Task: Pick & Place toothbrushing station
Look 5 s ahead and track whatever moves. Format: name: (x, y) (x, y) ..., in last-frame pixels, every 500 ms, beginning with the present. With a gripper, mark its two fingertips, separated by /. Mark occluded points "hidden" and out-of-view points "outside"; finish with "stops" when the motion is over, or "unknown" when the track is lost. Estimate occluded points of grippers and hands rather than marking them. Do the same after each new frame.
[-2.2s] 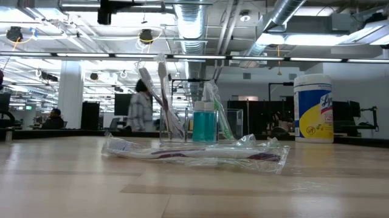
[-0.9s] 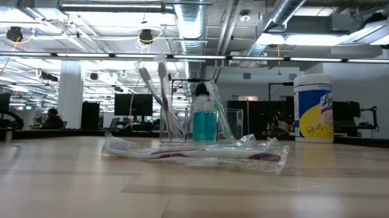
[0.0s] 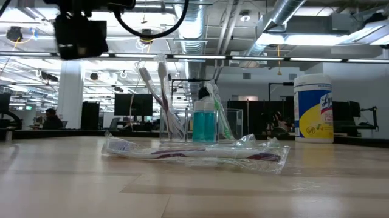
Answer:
wrapped purple and white toothbrush: (194, 154) (194, 154) (194, 154) (194, 154) (194, 154) (178, 121) (152, 65) (150, 19) (170, 4) (172, 18) (174, 35)
robot's left gripper: (102, 47)/(102, 3) (107, 82)/(89, 66) (121, 112)/(100, 103) (122, 142)/(101, 138) (121, 140)/(111, 138) (103, 137)/(103, 137) (96, 39)/(96, 39) outside outside outside outside

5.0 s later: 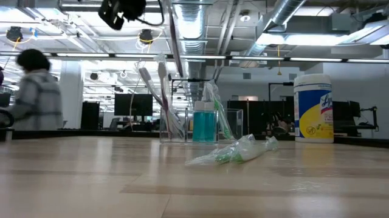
wrapped purple and white toothbrush: (174, 35) (176, 59) (175, 69) (171, 70) (171, 79) (171, 88) (171, 95) (171, 92) (172, 90) (177, 104) (179, 106)
robot's left gripper: outside (168, 19)/(168, 19) (167, 38)/(167, 38) (162, 30)/(162, 30) (160, 29)/(160, 29) (164, 49)/(164, 49) (166, 66)/(166, 66) (170, 62)/(170, 61) (164, 57)/(172, 43) (165, 63)/(174, 46) outside

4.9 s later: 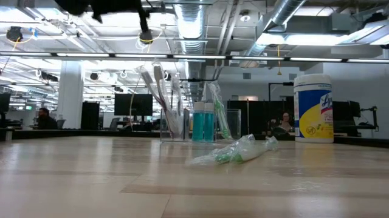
robot's left gripper: (171, 7)/outside outside outside outside outside outside outside outside outside outside outside
robot's right gripper: outside (217, 26)/(225, 38) (245, 56)/(266, 61) (249, 90)/(272, 96) (248, 122)/(269, 129) (229, 119)/(247, 126) (235, 124)/(256, 131) (235, 124)/(256, 131) (238, 135)/(257, 142) (237, 139)/(256, 147) (238, 140)/(257, 148)

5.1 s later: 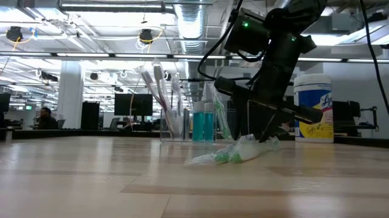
wrapped green toothbrush: (243, 150) (243, 150) (245, 146) (213, 127) (221, 110) (229, 94) (234, 83) (228, 93) (222, 104) (220, 108) (219, 106)
wrapped green toothbrush: (236, 153) (236, 153) (322, 154) stops
robot's right gripper: (238, 140)/(258, 148) (245, 147)/(258, 152) (250, 148)/(251, 148) (228, 122)/(228, 122) (224, 54)/(224, 54) (237, 31)/(237, 31) (237, 50)/(237, 50) (235, 48)/(235, 48) (223, 68)/(223, 68) (208, 75)/(208, 75) (199, 64)/(207, 71)

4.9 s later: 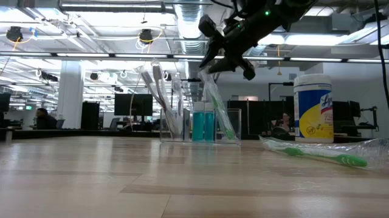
wrapped green toothbrush: (322, 154) (322, 154) (322, 154) (322, 154) (322, 154) (322, 154) (322, 154) (320, 154) (316, 153) (309, 133) (255, 66)
robot's right gripper: (200, 66)/(205, 71) (198, 39)/(210, 54) (230, 44)/(244, 55) (264, 96)/(285, 102) (250, 123)/(270, 128) (257, 129)/(276, 132) (256, 131)/(274, 134) (261, 145)/(279, 148) (268, 148)/(276, 150) (257, 136)/(258, 136) (241, 66)/(241, 66)

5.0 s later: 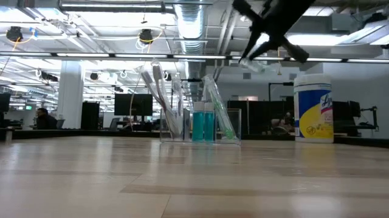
wrapped purple and white toothbrush: (179, 106) (179, 106) (179, 106) (179, 106) (179, 106) (168, 106) stops
wrapped green toothbrush: (220, 108) (220, 108) (220, 108) (220, 108) (220, 108) (204, 107) stops
wrapped green toothbrush: (255, 66) (247, 65) (232, 77) (227, 88) (233, 99) (209, 104) stops
clear acrylic organizer with toiletries: (201, 126) (201, 126) (201, 126) (201, 126) (201, 126) (185, 125) stops
robot's right gripper: (241, 66)/(241, 66) (242, 47)/(242, 47) (230, 51)/(230, 51) (221, 61)/(221, 61) (226, 68)/(226, 68) (207, 75)/(207, 75) (202, 63)/(212, 71) (199, 59)/(210, 68) outside/(222, 4) outside outside

